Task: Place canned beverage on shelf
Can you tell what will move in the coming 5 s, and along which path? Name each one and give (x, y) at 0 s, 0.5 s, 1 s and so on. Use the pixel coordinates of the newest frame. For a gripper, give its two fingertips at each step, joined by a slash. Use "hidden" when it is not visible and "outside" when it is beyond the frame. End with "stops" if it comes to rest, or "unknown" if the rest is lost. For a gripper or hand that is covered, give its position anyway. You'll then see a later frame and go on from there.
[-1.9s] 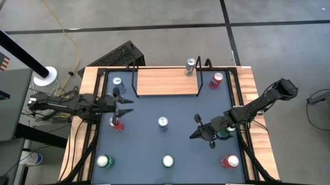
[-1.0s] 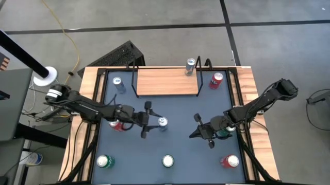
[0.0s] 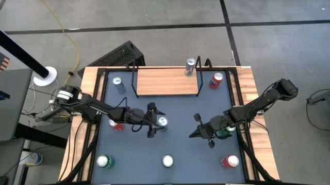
slim blue and silver can: (163, 124) (163, 123) (162, 121) (161, 105) (176, 89) (188, 77) (189, 77) stops
robot's left gripper: (166, 115)/(166, 127) (166, 115)/(167, 126) (166, 115)/(167, 123) (164, 98)/(166, 106) (177, 76)/(178, 83) (192, 68)/(194, 75) (192, 68)/(194, 74) (191, 67)/(194, 74) (192, 68)/(195, 75) stops
robot's right gripper: (190, 137)/(190, 137) (190, 137)/(190, 137) (190, 137)/(190, 137) (189, 136)/(189, 136) (191, 124)/(191, 124) (201, 115)/(201, 115) stops

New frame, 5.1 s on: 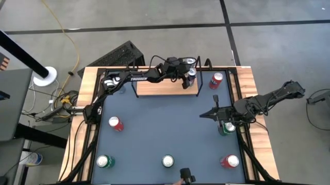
robot's left gripper: (193, 70)/(196, 76) (192, 68)/(195, 75) (192, 70)/(195, 78) (192, 69)/(195, 78) (192, 65)/(195, 74) (176, 61)/(181, 70) (161, 66)/(165, 76) (136, 64)/(143, 73) (116, 68)/(125, 72) (115, 75)/(123, 79) (114, 78)/(122, 83)
robot's right gripper: (200, 116)/(200, 116) (200, 116)/(200, 116) (200, 116)/(200, 116) (200, 116)/(200, 116) (200, 116)/(200, 116) (195, 109)/(195, 109) (183, 109)/(183, 109) (180, 116)/(180, 116) stops

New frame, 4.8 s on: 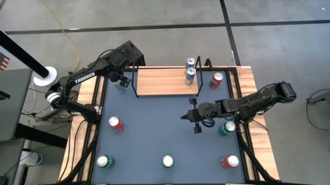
slim blue and silver can: (119, 85) (120, 86) (119, 93) (124, 102) (134, 110) (144, 116) (145, 118) (144, 119) stops
robot's left gripper: (114, 77)/(123, 82) (114, 78)/(122, 83) (116, 82)/(122, 86) (119, 94)/(122, 100) (138, 109)/(138, 117) (146, 113)/(145, 121) (144, 114)/(143, 123) (143, 114)/(142, 123) (143, 111)/(142, 121) (141, 105)/(141, 116) (132, 106)/(140, 113)

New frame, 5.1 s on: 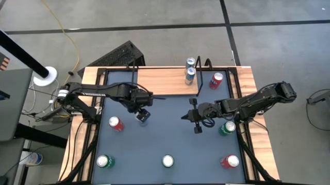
robot's left gripper: (135, 108)/(142, 115) (137, 111)/(145, 118) (138, 114)/(146, 121) (138, 114)/(142, 124) (143, 116)/(147, 126) (137, 109)/(144, 117) (137, 112)/(144, 120) (138, 113)/(145, 120) (139, 113)/(144, 120) (140, 113)/(143, 120) (142, 114)/(140, 122)

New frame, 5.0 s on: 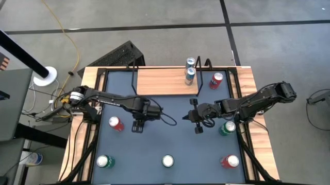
robot's left gripper: (142, 114)/(140, 122) (144, 119)/(142, 128) (145, 119)/(144, 129) (146, 118)/(146, 128) (145, 117)/(148, 126) (146, 117)/(147, 125) (147, 117)/(146, 125) (146, 115)/(146, 126) (143, 112)/(146, 123) (145, 115)/(149, 125) (146, 114)/(151, 123)
robot's right gripper: (183, 118)/(183, 118) (186, 118)/(186, 118) (200, 119)/(200, 119) stops

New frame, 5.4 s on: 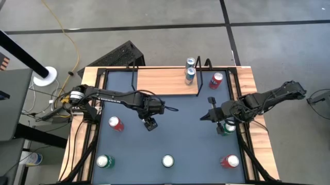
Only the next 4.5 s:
slim blue and silver can: (147, 123) (147, 123) (147, 123) (147, 123) (147, 123) (147, 123) (147, 121) (147, 113) (155, 101) (162, 90)
robot's left gripper: (146, 115)/(151, 123) (147, 116)/(147, 123) (147, 115)/(147, 124) (147, 115)/(148, 125) (146, 112)/(149, 122) (146, 112)/(149, 121) (146, 113)/(148, 120) (146, 106)/(147, 113) (151, 96)/(153, 103) (160, 81)/(162, 89)
robot's right gripper: (200, 120)/(200, 120) (200, 120)/(200, 120) (200, 120)/(200, 120) (200, 120)/(200, 120) (200, 120)/(200, 120) (200, 120)/(200, 120) (201, 120)/(201, 120) (200, 110)/(200, 110) (210, 95)/(210, 95) (212, 91)/(212, 91)

